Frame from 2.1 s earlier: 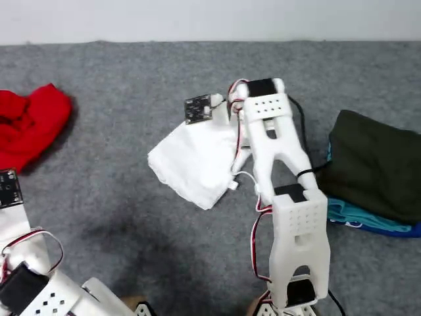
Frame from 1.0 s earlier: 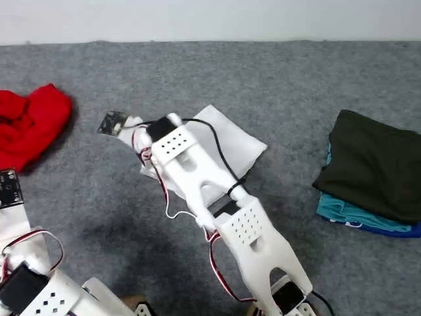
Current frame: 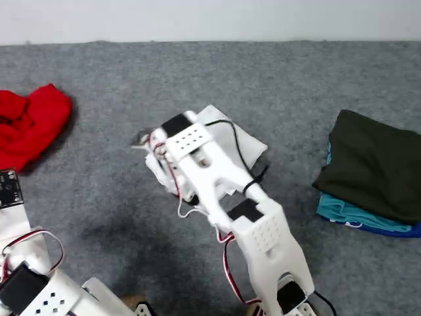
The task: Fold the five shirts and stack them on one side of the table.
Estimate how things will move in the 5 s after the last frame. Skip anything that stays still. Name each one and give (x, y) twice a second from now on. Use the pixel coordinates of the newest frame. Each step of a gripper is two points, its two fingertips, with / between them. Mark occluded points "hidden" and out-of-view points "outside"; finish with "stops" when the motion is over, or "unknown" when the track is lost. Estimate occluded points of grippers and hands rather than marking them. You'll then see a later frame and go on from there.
folded white shirt: (207, 157) (207, 157) (207, 157) (207, 157) (211, 156) (237, 156) (287, 163) (337, 170) (370, 177) stops
left gripper: (25, 245)/(32, 242) (25, 245)/(32, 242) (25, 245)/(32, 242) (25, 245)/(32, 242) (25, 245)/(32, 242) (26, 244)/(32, 241) (29, 242)/(36, 240) (32, 240)/(39, 238) (34, 239)/(41, 237) (36, 239)/(42, 238) (25, 214)/(38, 212)
right gripper: (189, 201)/(202, 195) (210, 167)/(237, 155) (209, 171)/(252, 177) (201, 167)/(249, 178) (208, 166)/(240, 171) (240, 158)/(268, 162) (297, 160)/(326, 164) (355, 162)/(384, 166) (396, 155)/(420, 165) (391, 146)/(420, 158) (378, 168)/(416, 174)

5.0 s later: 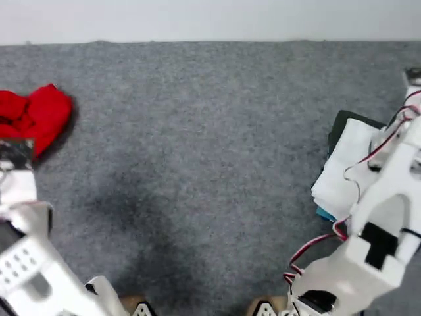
red shirt: (25, 128) (25, 128) (25, 128) (25, 126) (25, 124) (39, 125) (50, 127) (51, 129) (51, 128) (73, 130) (100, 133)
left gripper: (25, 214)/(38, 212) (25, 188)/(44, 189) (25, 162)/(49, 165) (29, 138)/(48, 140) (36, 115)/(43, 115) (86, 119)/(106, 123) (120, 127)/(150, 136) (87, 147)/(117, 161) (100, 158)/(113, 164) (124, 122)/(134, 125) (147, 74)/(159, 77)
right gripper: (378, 168)/(416, 174) (359, 185)/(400, 192) (341, 201)/(384, 210) (334, 208)/(378, 217) (334, 208)/(378, 217) (328, 219)/(371, 228) (324, 228)/(365, 237) (324, 228)/(365, 237) (324, 228)/(365, 237) (328, 222)/(366, 230) (334, 214)/(367, 221)

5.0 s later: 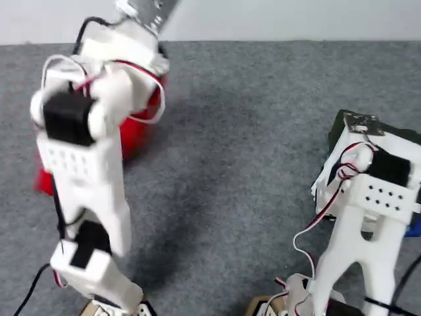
red shirt: (100, 133) (161, 180) (161, 180) (161, 180) (161, 180) (162, 181) (162, 181) (163, 181) (165, 179) (167, 177) (170, 177)
left gripper: (147, 74)/(159, 77) (192, 97)/(222, 113) (128, 86)/(155, 95) (64, 140)/(83, 144) (0, 194)/(12, 192) (1, 199)/(14, 198) (1, 204)/(15, 204) (1, 208)/(17, 208) (2, 208)/(18, 209) (2, 209)/(18, 209) (59, 174)/(79, 183)
right gripper: (334, 214)/(367, 221) (335, 214)/(368, 219) (314, 214)/(345, 212) (278, 226)/(304, 215) (242, 238)/(262, 219) (248, 231)/(262, 217) (253, 225)/(263, 216) (261, 218)/(267, 212) (270, 210)/(277, 205) (280, 203)/(286, 198) (291, 204)/(297, 199)

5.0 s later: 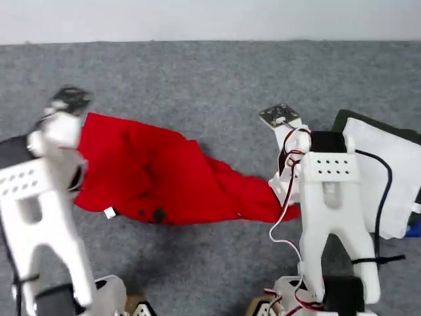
left gripper: (59, 174)/(79, 183) (134, 165)/(155, 175) (170, 151)/(192, 163) (162, 142)/(179, 152) (166, 138)/(180, 146) (194, 149)/(212, 159) (157, 152)/(165, 156) (152, 146)/(161, 152) (153, 150)/(162, 156) (158, 160)/(166, 165) (138, 161)/(147, 166)
right gripper: (291, 204)/(297, 199) (290, 208)/(296, 203) (290, 211)/(296, 207) (295, 205)/(301, 201) (299, 201)/(305, 196) (297, 201)/(302, 196) (296, 200)/(302, 196) (296, 200)/(302, 196) (296, 200)/(302, 196) (296, 200)/(302, 196) (292, 202)/(305, 193)

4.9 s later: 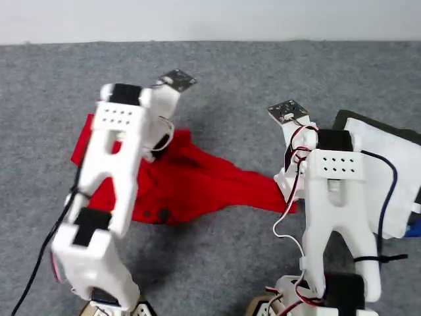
red shirt: (168, 172) (162, 177) (156, 182) (155, 183) (155, 183) (155, 183) (155, 183) (151, 178) (154, 179) stops
left gripper: (145, 155)/(153, 159) (110, 188)/(125, 192) (75, 221)/(97, 225) (58, 231)/(80, 231) (45, 236)/(65, 232) (43, 237)/(62, 232) (45, 238)/(65, 234) (52, 228)/(72, 226) (87, 202)/(111, 207) (115, 191)/(141, 201) (127, 198)/(145, 206)
right gripper: (294, 201)/(305, 193) (285, 205)/(303, 194) (277, 209)/(300, 195) (246, 229)/(267, 211) (210, 253)/(228, 232) (199, 256)/(212, 240) (199, 248)/(203, 242) (237, 215)/(243, 209) (253, 211)/(259, 205) (263, 209)/(268, 203) (263, 209)/(268, 203)

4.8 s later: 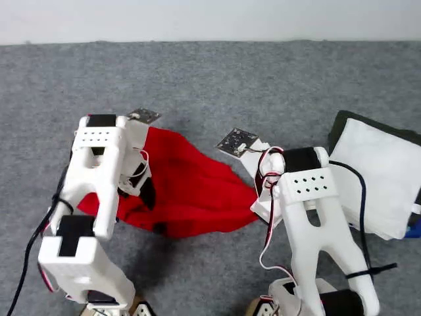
red shirt: (156, 180) (156, 179) (155, 167) (149, 131) (153, 89) (180, 129) (201, 160) (194, 151) (187, 142) (182, 138) (183, 156)
left gripper: (124, 196)/(151, 209) (126, 191)/(134, 194) (95, 146)/(103, 148) (34, 100)/(43, 101) (0, 58)/(5, 62) (0, 92)/(5, 96) (5, 117)/(10, 121) (32, 102)/(37, 105) (58, 87)/(64, 89) (79, 83)/(87, 85) (82, 126)/(89, 128)
right gripper: (263, 209)/(268, 203) (263, 204)/(268, 198) (264, 165)/(270, 159) (280, 89)/(287, 83) (313, 10)/(322, 3) (360, 42)/(370, 34) (387, 65)/(398, 55) (338, 47)/(348, 37) (288, 30)/(297, 20) (250, 27)/(259, 18) (259, 83)/(265, 75)

